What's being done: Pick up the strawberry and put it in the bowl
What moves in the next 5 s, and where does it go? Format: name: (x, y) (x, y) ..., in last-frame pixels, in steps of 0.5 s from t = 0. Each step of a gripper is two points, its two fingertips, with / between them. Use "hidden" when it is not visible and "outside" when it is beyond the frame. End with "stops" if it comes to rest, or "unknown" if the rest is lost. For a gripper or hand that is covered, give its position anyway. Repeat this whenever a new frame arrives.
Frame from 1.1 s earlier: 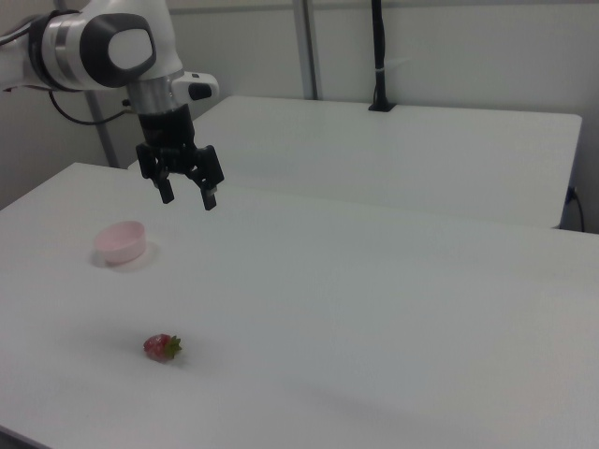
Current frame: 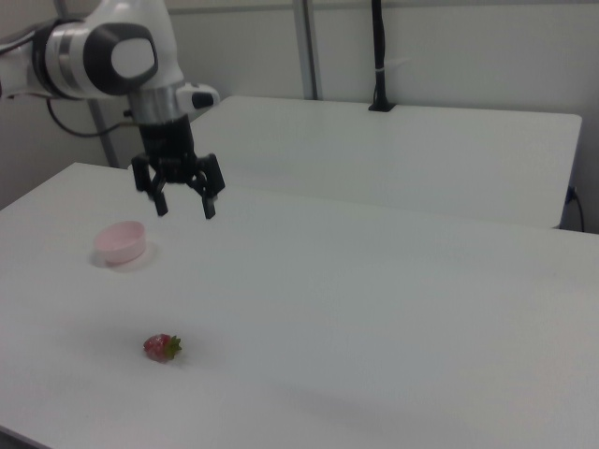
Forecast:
red strawberry: (162, 348) (162, 348) (162, 348) (162, 348) (163, 348) (165, 336) (167, 321) (145, 262) (123, 212) (122, 225) (121, 239)
black robot gripper: (162, 214)/(210, 218) (157, 270)/(213, 258) (153, 320)/(198, 299) (151, 343)/(190, 320) (151, 356)/(184, 335) (153, 347)/(180, 328) (157, 332)/(177, 314) (135, 272)/(154, 261) (114, 215)/(136, 213) (117, 208)/(143, 209) (121, 200)/(150, 205)

